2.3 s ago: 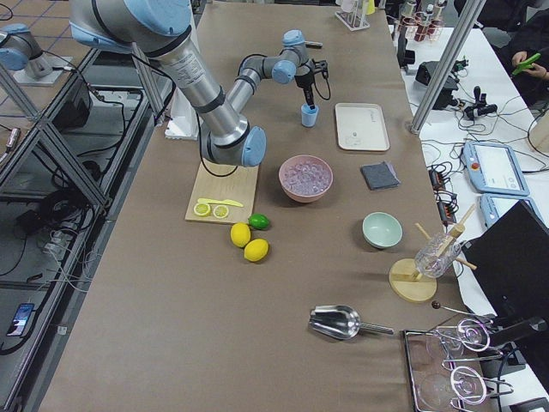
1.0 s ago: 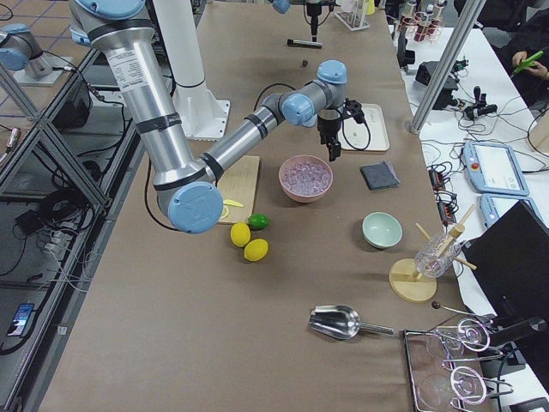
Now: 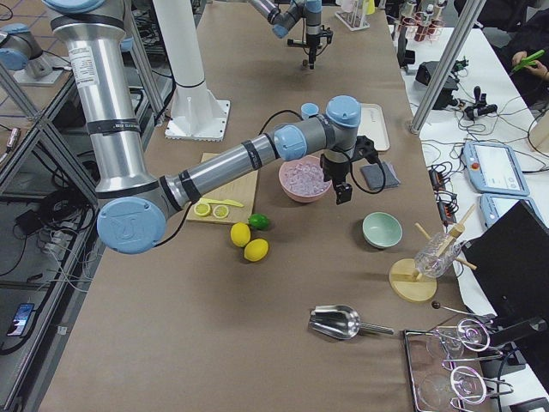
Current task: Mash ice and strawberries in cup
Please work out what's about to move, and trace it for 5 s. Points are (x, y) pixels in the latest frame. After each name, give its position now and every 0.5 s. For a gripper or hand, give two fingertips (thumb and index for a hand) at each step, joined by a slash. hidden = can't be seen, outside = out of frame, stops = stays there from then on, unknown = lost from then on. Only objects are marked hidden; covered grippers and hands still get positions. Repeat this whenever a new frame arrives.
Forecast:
small red strawberry: (305, 63) (305, 63) (305, 63) (305, 64) (313, 67) (313, 80) (312, 88) (311, 95) (310, 101) hidden hidden
robot's left gripper: (314, 62)/(312, 70) (309, 59)/(307, 66) (307, 64)/(305, 67) (308, 64)/(306, 67) (315, 66)/(314, 69) (315, 78)/(314, 81) (310, 92)/(310, 95) (309, 97)/(309, 100) (310, 100)/(310, 104) stops
robot's right gripper: (327, 182)/(339, 203) (328, 183)/(340, 203) (328, 186)/(341, 207) (329, 188)/(342, 209) (328, 188)/(342, 209) (328, 188)/(342, 209) (327, 198)/(340, 221) (326, 233)/(338, 260) (319, 258)/(330, 287) (317, 264)/(328, 294) (317, 264)/(329, 294)

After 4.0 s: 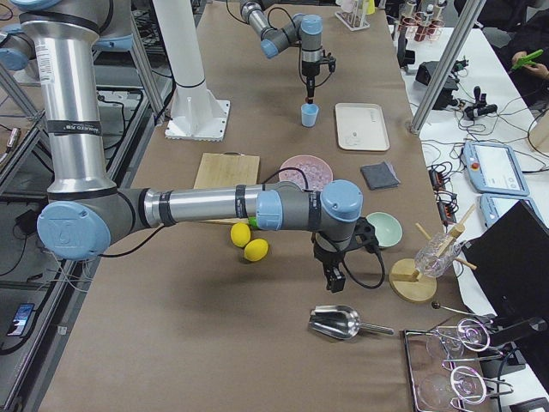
human hand: (523, 55)/(514, 65) (523, 55)/(514, 65) (523, 55)/(514, 65) (524, 54)/(514, 65) (525, 53)/(516, 62) (528, 51)/(519, 60) (532, 50)/(522, 58) (535, 49)/(525, 57) (530, 54)/(521, 60) (526, 59)/(517, 64) (522, 63)/(514, 67)
robot's left gripper: (310, 100)/(310, 104) (311, 102)/(311, 105) (312, 103)/(312, 107) (313, 95)/(314, 104) (322, 74)/(323, 82) (329, 50)/(331, 59) (334, 32)/(334, 41) (332, 30)/(331, 38) (326, 32)/(326, 39) (323, 35)/(322, 42) (319, 38)/(318, 45)
robot's right gripper: (319, 258)/(330, 287) (317, 264)/(328, 294) (317, 264)/(329, 294) (318, 264)/(329, 294) (318, 264)/(329, 294) (317, 265)/(328, 296) (320, 268)/(329, 299) (322, 268)/(332, 299) stops

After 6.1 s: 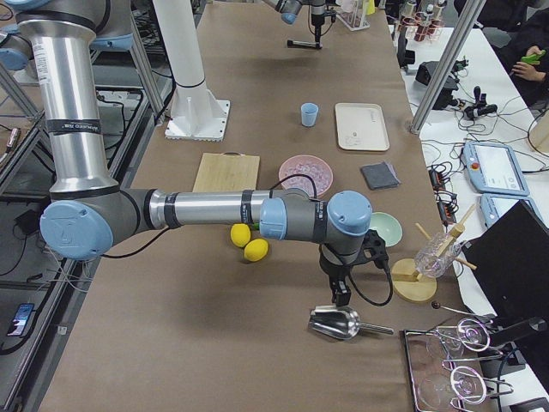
steel muddler with black tip: (305, 44) (304, 44) (303, 44) (304, 44) (311, 42) (324, 39) (336, 37) (340, 42) (337, 50) (334, 58) (329, 66)
robot's left gripper: (318, 46)/(318, 48) (318, 46)/(317, 49) (317, 46)/(317, 49) (317, 47)/(316, 49) (324, 44)/(323, 46) (344, 36)/(343, 38) (352, 35)/(351, 37) (357, 39)/(355, 41) (361, 47)/(358, 47) (355, 42)/(351, 41) (343, 54)/(339, 54)

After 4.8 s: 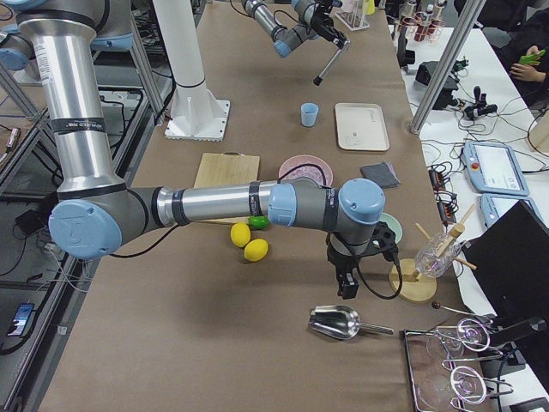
steel muddler with black tip: (331, 63) (326, 73) (323, 82) (322, 89) (318, 95) (316, 95) (318, 92) (321, 89) (322, 85) stops
human hand: (519, 64)/(510, 68) (519, 64)/(510, 68) (519, 64)/(510, 68) (519, 65)/(510, 68) (518, 65)/(510, 69) (518, 65)/(510, 69) (518, 65)/(510, 69) (518, 65)/(510, 69) (520, 64)/(511, 69) (527, 61)/(515, 70) (533, 58)/(519, 71)
robot's left gripper: (348, 47)/(343, 46) (340, 61)/(336, 61) (335, 69)/(331, 69) (336, 76)/(332, 76) (330, 83)/(326, 83) (327, 85)/(323, 86) (333, 79)/(329, 79) (336, 75)/(331, 75) (334, 70)/(330, 71) stops

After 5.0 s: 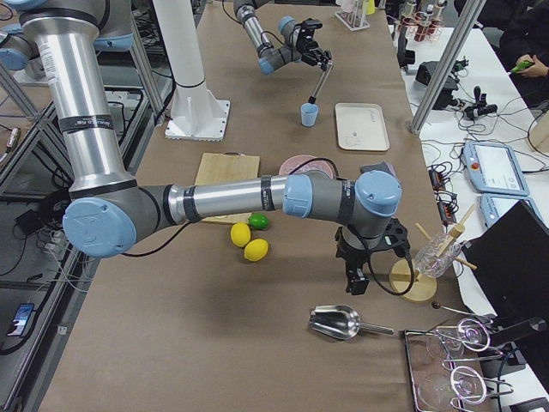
steel muddler with black tip: (320, 83) (318, 88) (316, 92) (314, 96) (315, 97) (318, 93) (323, 88) (328, 81) (329, 67) (328, 48) (325, 30)
human hand: (533, 58)/(518, 70) (536, 63)/(524, 74) (539, 67)/(530, 77) (539, 70)/(534, 80) (538, 73)/(535, 82) (535, 75)/(532, 84) stops
robot's left gripper: (331, 68)/(326, 69) (330, 72)/(325, 74) (327, 79)/(322, 81) (324, 85)/(319, 86) (326, 82)/(321, 83) (333, 76)/(328, 78) (330, 79)/(325, 80) (338, 71)/(334, 71) (357, 53)/(354, 53) (360, 29)/(359, 28) (340, 27)/(341, 27)
robot's right gripper: (340, 258)/(350, 290) (335, 261)/(344, 293) (333, 263)/(341, 295) (332, 263)/(341, 296) (332, 263)/(341, 296) (332, 264)/(341, 296) (331, 265)/(339, 298) (323, 267)/(331, 299) (321, 265)/(328, 297) (321, 262)/(329, 295) (319, 260)/(327, 292)

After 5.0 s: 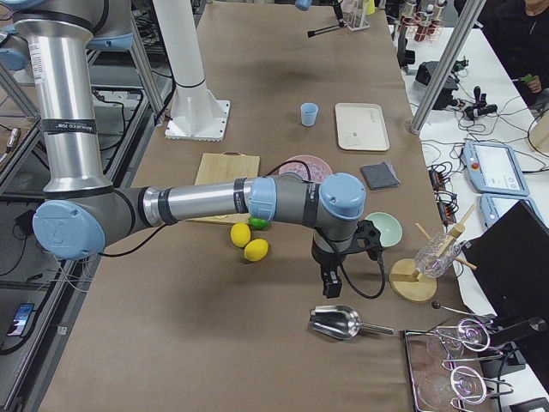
steel muddler with black tip: (326, 30) (312, 29) (298, 29) (298, 31) (297, 33) stops
human hand: (533, 78)/(528, 85) (533, 78)/(528, 85) (533, 78)/(528, 85) outside outside outside outside outside outside (537, 34)/(532, 39) (517, 32)/(512, 40)
robot's left gripper: (342, 27)/(343, 27) (322, 29)/(321, 30) (311, 30)/(311, 32) (310, 30)/(309, 32) (310, 26)/(309, 31) (317, 24)/(315, 30) (331, 20)/(329, 27) (330, 10)/(329, 16) outside/(321, 1) outside outside
robot's right gripper: (319, 261)/(327, 293) (318, 257)/(326, 289) (314, 258)/(322, 290) (307, 261)/(314, 293) stops

